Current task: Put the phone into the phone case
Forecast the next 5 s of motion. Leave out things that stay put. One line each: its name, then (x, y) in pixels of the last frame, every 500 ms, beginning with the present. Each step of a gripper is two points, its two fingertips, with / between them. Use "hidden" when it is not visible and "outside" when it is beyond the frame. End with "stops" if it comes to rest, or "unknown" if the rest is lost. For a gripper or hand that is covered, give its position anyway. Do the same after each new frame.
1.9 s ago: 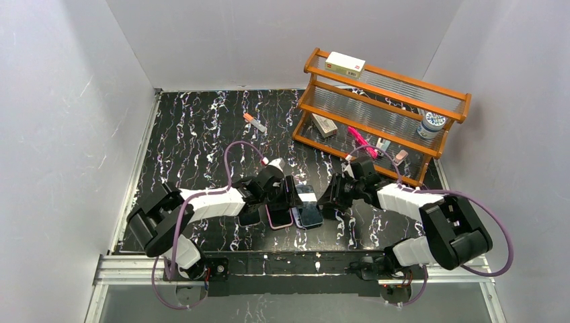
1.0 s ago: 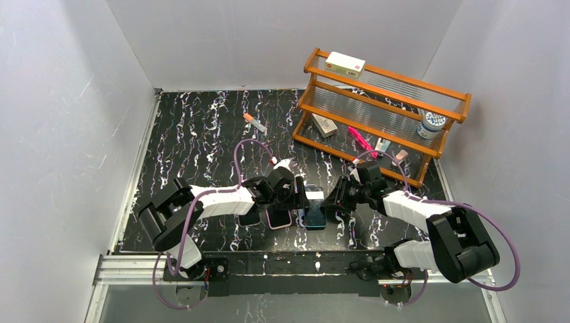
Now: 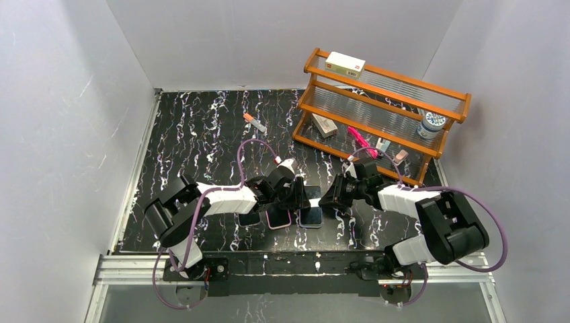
robot's left gripper: (303, 206)/(311, 205) (302, 207)/(309, 206) (304, 209)/(309, 207) (304, 209)/(308, 208) (303, 209)/(307, 208) (301, 210)/(305, 209) (302, 211)/(305, 210) (303, 211)/(307, 210) (301, 202)/(310, 200) (279, 185)/(296, 176) (282, 196)/(294, 187)
robot's right gripper: (319, 202)/(321, 203) (318, 193)/(330, 199) (314, 198)/(326, 206) (313, 195)/(322, 205) (314, 194)/(321, 203) (312, 192)/(317, 201) (312, 196)/(315, 203) (313, 203)/(314, 204) (314, 198)/(315, 199) (314, 197)/(315, 198) (311, 194)/(312, 195)

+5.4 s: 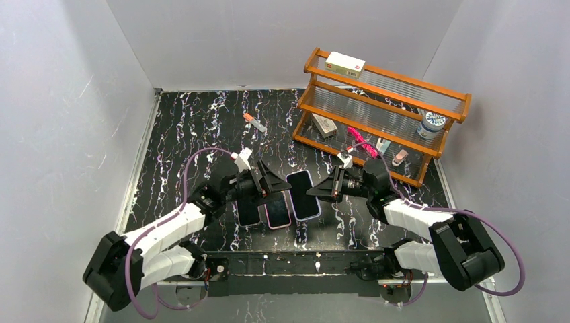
dark-screened phone: (303, 195) (299, 193) (295, 189) (293, 187) (292, 185) (292, 193) (293, 201) (293, 208) (293, 205) (292, 199) (299, 203)
lavender phone case: (303, 195) (299, 193) (295, 189) (293, 187) (292, 185) (292, 193) (293, 201) (293, 208) (293, 205) (292, 199) (299, 203)
robot's left gripper: (281, 196)/(291, 186) (286, 190)/(292, 182) (289, 186)/(289, 185) (286, 182)/(287, 182) (286, 180)/(286, 180) (285, 184)/(285, 183) (286, 196)/(286, 196) (288, 202)/(288, 202) (287, 198)/(288, 198) (288, 193)/(289, 193) (311, 193)/(312, 192)
robot's right gripper: (307, 192)/(308, 193) (303, 187)/(303, 188) (300, 187)/(300, 188) (299, 189)/(299, 195) (302, 199)/(302, 202) (303, 204)/(303, 204) (302, 191)/(304, 192) (297, 184)/(298, 184) (299, 182)/(300, 182) (304, 176)/(315, 179) (313, 176)/(327, 180)

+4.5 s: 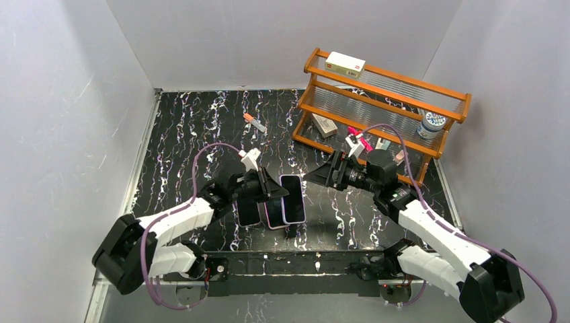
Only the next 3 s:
dark-screened phone: (292, 199) (299, 203) (307, 206) (312, 209) stops
lavender phone case: (292, 199) (299, 203) (307, 206) (312, 209) stops
robot's left gripper: (288, 193)/(289, 193) (311, 193)/(312, 193) (306, 204)/(311, 201) (293, 182)/(313, 177) (251, 168)/(275, 164) (233, 176)/(257, 172) (239, 177)/(262, 174)
robot's right gripper: (305, 176)/(316, 179) (313, 176)/(327, 180) (314, 177)/(329, 182) (318, 181)/(335, 186) (322, 169)/(341, 173) (320, 172)/(338, 176) (318, 171)/(336, 175)

